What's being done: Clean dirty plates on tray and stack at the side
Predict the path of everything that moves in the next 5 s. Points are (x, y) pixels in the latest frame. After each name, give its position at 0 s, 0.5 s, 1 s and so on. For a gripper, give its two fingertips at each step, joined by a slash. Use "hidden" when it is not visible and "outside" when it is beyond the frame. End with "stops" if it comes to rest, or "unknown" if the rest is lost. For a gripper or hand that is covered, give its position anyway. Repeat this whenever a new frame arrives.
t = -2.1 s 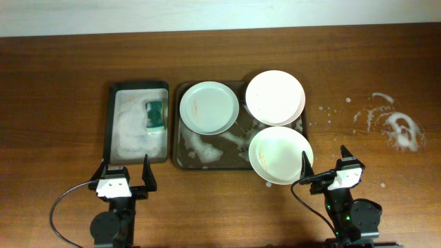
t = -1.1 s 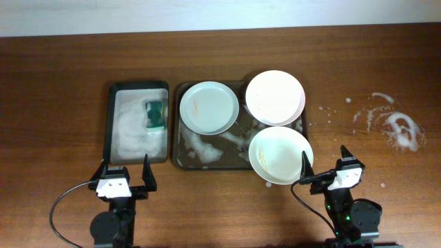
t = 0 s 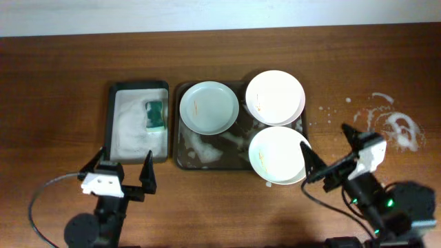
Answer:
green and yellow sponge: (155, 116) (155, 116) (155, 116) (155, 116) (155, 116) (155, 116) (155, 116) (155, 116) (155, 116) (152, 111) (147, 105)
robot's left gripper: (105, 146)/(147, 150) (108, 104)/(147, 104) (118, 96)/(152, 94) (115, 93)/(150, 91) (120, 96)/(153, 94) (121, 96)/(154, 94) (122, 95)/(153, 93) (138, 109)/(155, 106) (151, 113)/(163, 113) (154, 113)/(154, 113) (147, 99)/(147, 99)
robot's right gripper: (302, 140)/(340, 123) (259, 97)/(290, 86) (225, 106)/(245, 108) (229, 105)/(243, 107) (228, 107)/(241, 108) (231, 109)/(236, 110) (234, 119)/(234, 119) stops

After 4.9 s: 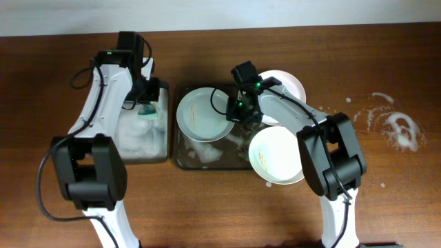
green and yellow sponge: (148, 105) (145, 105) (144, 105) (197, 110) (195, 103) (204, 118) (203, 122) (200, 121) (195, 118) (191, 114) (186, 112)
robot's left gripper: (148, 100)/(148, 100) (145, 100)/(145, 100) (146, 99)/(146, 99) (199, 108)/(199, 108) (190, 96)/(190, 96) (209, 112)/(209, 112) (195, 121)/(195, 121) (202, 106)/(202, 106) (200, 127)/(200, 127) (200, 105)/(200, 105) (197, 130)/(197, 130)

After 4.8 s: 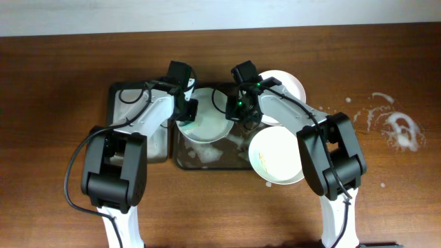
pale blue plate: (205, 115) (204, 116) (221, 96) (229, 87) (226, 92) (224, 95) (226, 104) (275, 102) (390, 103) (389, 128) (390, 128)
green and yellow sponge: (187, 116) (186, 105) (160, 105) (143, 106) stops
robot's left gripper: (186, 117)/(186, 117) (189, 103)/(189, 103) (150, 94)/(150, 94) (137, 103)/(137, 103) stops
robot's right gripper: (233, 117)/(233, 117) (233, 118)/(233, 118) (260, 98)/(260, 98) (269, 93)/(269, 93) (245, 100)/(245, 100) (244, 100)/(245, 100) (241, 101)/(241, 101) (283, 95)/(284, 95) (411, 132)/(411, 132) (404, 139)/(407, 150) (308, 107)/(319, 112)

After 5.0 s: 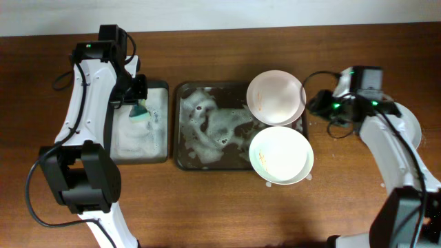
cream plate: (281, 155) (281, 155) (282, 155) (279, 157) (254, 150) (221, 136) (218, 137) (217, 137) stops
green and yellow sponge: (140, 107) (140, 107) (140, 107) (140, 107) (140, 106) (140, 106) (140, 105) (143, 103) (179, 118) (204, 127) (203, 133)
robot's left gripper: (138, 102)/(138, 102) (138, 102)/(138, 102) (138, 102)/(138, 102) (138, 101)/(138, 101) (138, 101)/(138, 101) (138, 100)/(138, 100) (138, 100)/(138, 100) (139, 98)/(139, 98) (187, 107)/(187, 107) (205, 133)/(205, 133) (198, 124)/(198, 124)
robot's right gripper: (308, 107)/(319, 112) (313, 159)/(323, 162) (312, 162)/(318, 164) (309, 165)/(309, 165) (276, 140)/(276, 140) (249, 143)/(250, 143) (247, 132)/(257, 131) (245, 134)/(247, 134) (244, 138)/(245, 138) stops

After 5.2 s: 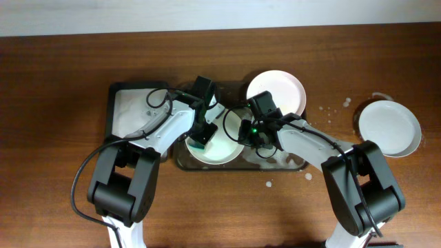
green and yellow sponge: (201, 138) (203, 129) (215, 132) (212, 126) (204, 136) (205, 137) (206, 134) (208, 123) (209, 136) (203, 129) (199, 131)
robot's left gripper: (204, 138)/(204, 138) (200, 118)/(200, 118) (215, 131)/(215, 131) (200, 120)/(200, 120) (214, 132)/(214, 132) (204, 119)/(204, 119) (215, 136)/(215, 136) (202, 121)/(202, 121) (209, 144)/(209, 144) (203, 116)/(203, 116) (206, 133)/(206, 133)

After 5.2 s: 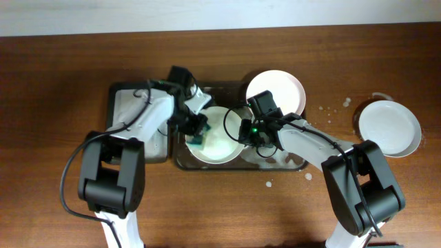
cream plate: (216, 135) (235, 120) (250, 109) (247, 111) (243, 113) (243, 114) (277, 109) (379, 100) (392, 125) stops
green and yellow sponge: (198, 135) (177, 120) (160, 108) (160, 111) (161, 114) stops
robot's left gripper: (200, 131)/(200, 131) (161, 87)/(161, 87) (161, 111)/(161, 111) stops
robot's right gripper: (244, 136)/(244, 137) (249, 129)/(249, 129) (279, 110)/(280, 110) (269, 115)/(269, 115) (267, 115)/(267, 115) (258, 120)/(258, 120) (308, 108)/(308, 108) (402, 130)/(402, 130) (406, 136)/(413, 159) (321, 81)/(345, 96) (295, 117)/(304, 120)

